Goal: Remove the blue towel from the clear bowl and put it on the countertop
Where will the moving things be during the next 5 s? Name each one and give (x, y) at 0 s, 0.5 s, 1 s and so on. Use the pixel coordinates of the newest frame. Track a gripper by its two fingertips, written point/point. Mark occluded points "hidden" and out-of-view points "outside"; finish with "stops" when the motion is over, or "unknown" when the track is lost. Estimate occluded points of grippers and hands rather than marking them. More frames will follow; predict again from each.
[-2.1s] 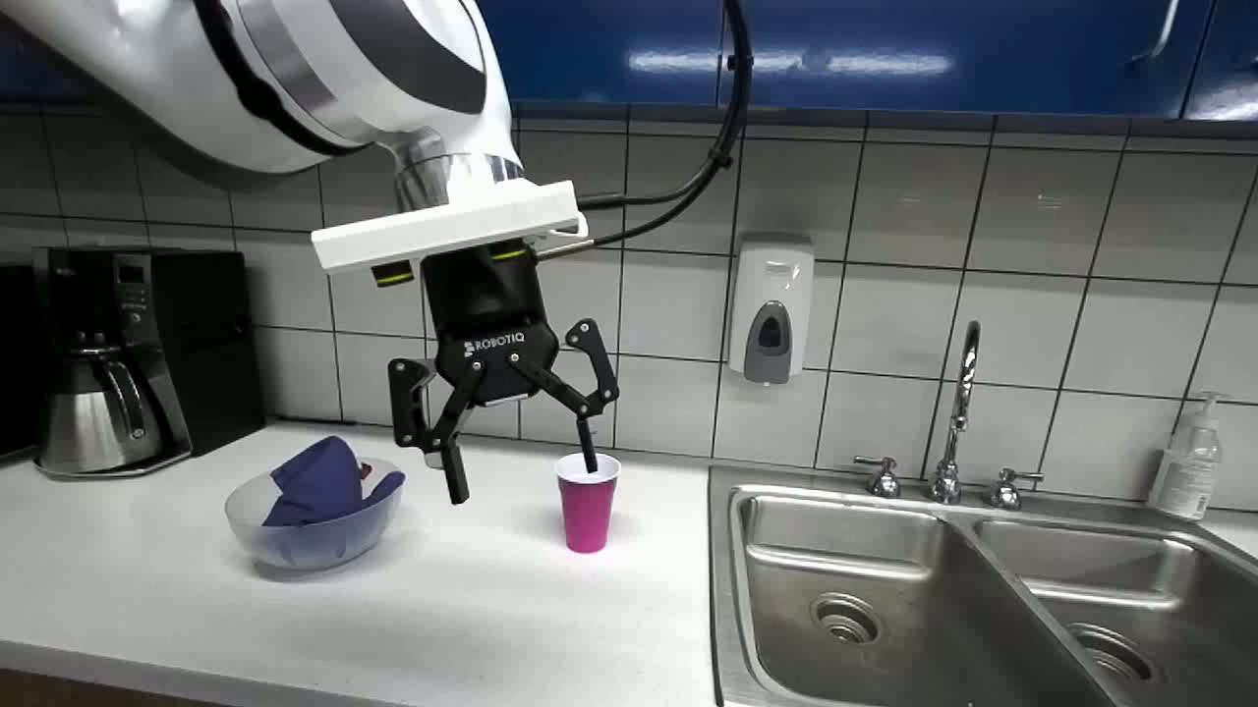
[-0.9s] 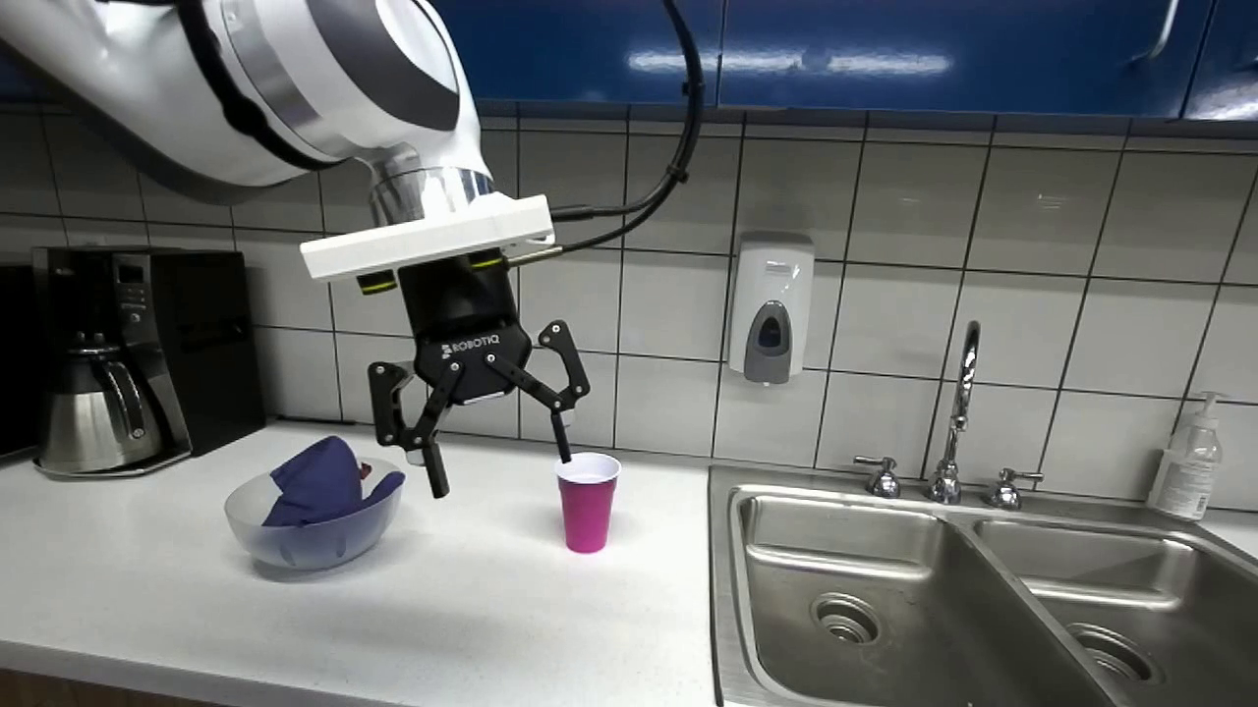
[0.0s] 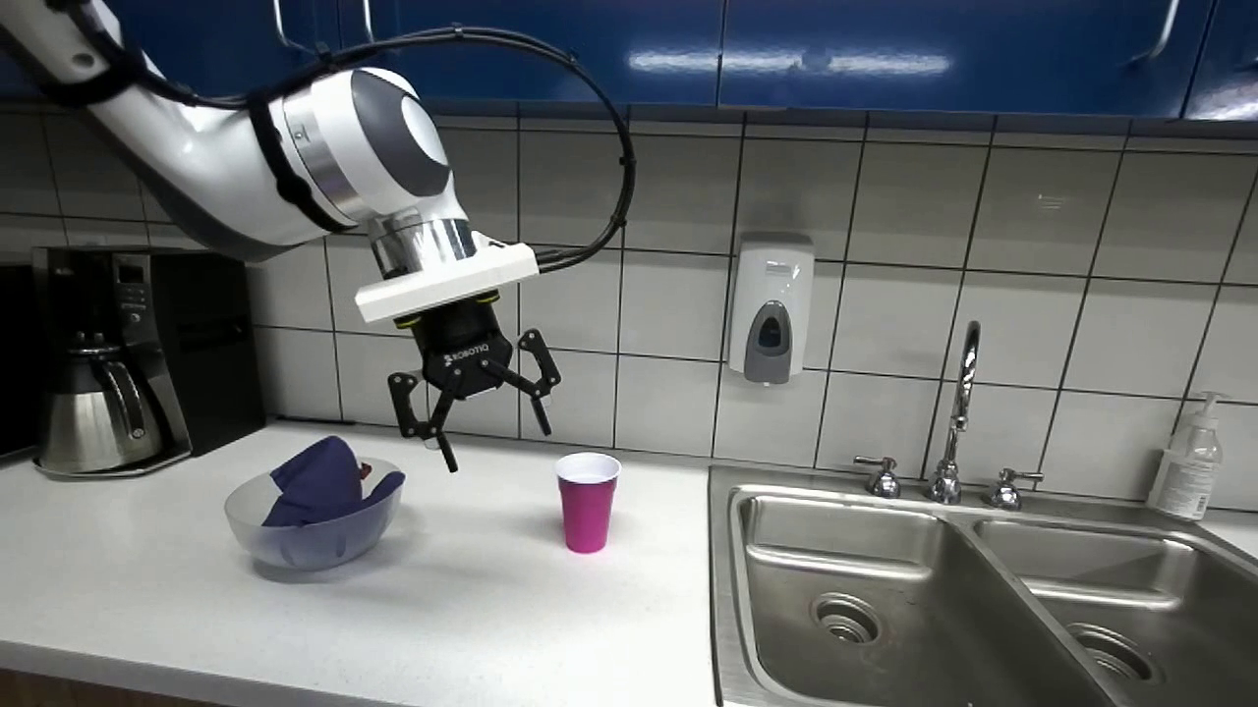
gripper: (543, 434)/(460, 469) (516, 421)/(442, 454) (474, 424)/(403, 451) (438, 418)/(369, 441) (402, 424)/(333, 444) (368, 419)/(298, 438) (353, 445)/(282, 463) (352, 454)/(281, 472) (353, 454)/(282, 472) (360, 461)/(291, 479) (343, 474)/(272, 488)

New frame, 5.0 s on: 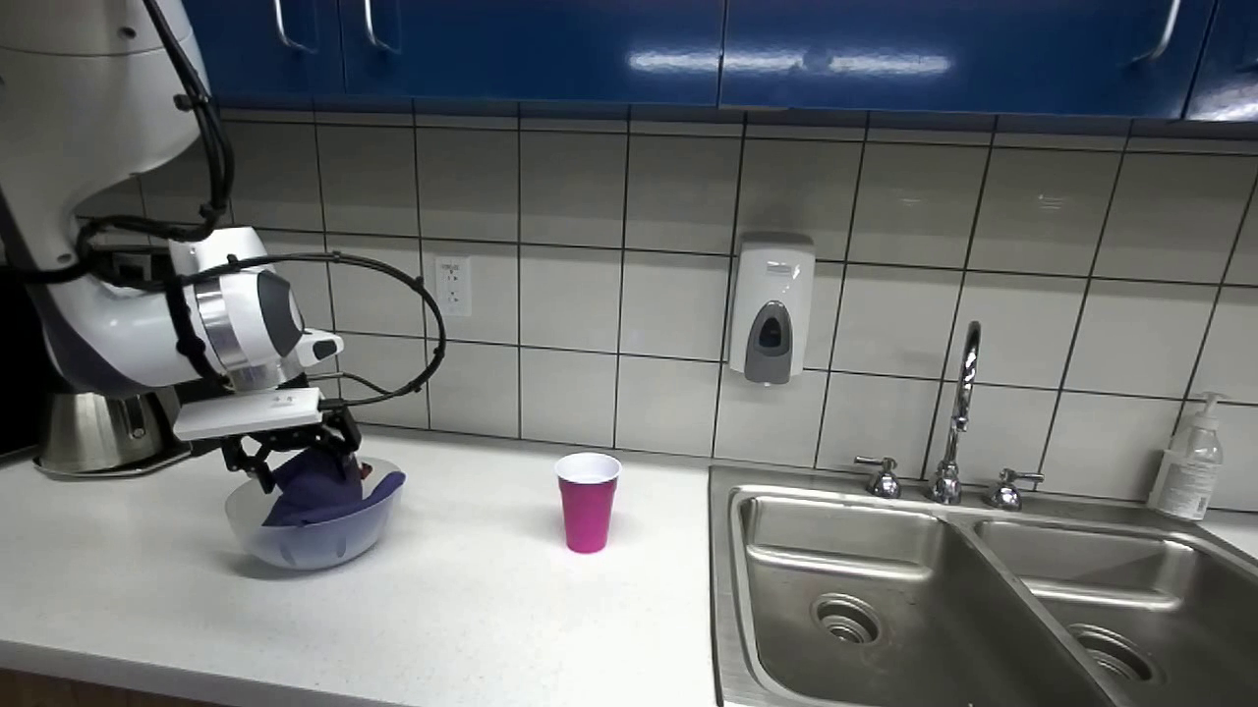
blue towel: (326, 497) (326, 504) (327, 508) (328, 512) (328, 511) (318, 494) (309, 477) (295, 466) (299, 458) (337, 477) (392, 522)
gripper: (343, 474)/(272, 488) (359, 488)/(292, 505) (363, 495)/(298, 513) (349, 509)/(316, 518) (333, 510)/(330, 511) (313, 476)/(310, 476) (307, 437)/(304, 438) (287, 406)/(283, 407) (322, 373)/(318, 374) (366, 392)/(363, 393) (441, 429)/(438, 430)

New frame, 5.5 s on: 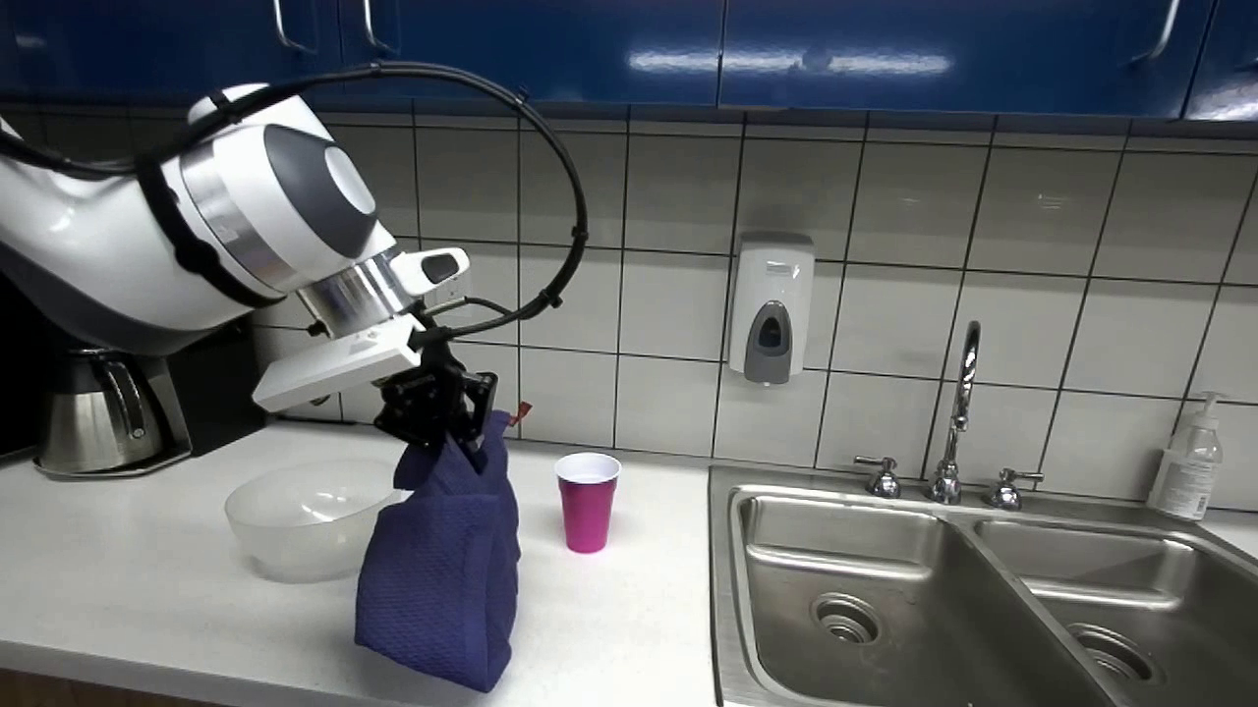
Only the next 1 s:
blue towel: (444, 564) (460, 603) (491, 628)
gripper: (479, 468)/(476, 469) (494, 513)/(490, 514) (515, 512)/(479, 524)

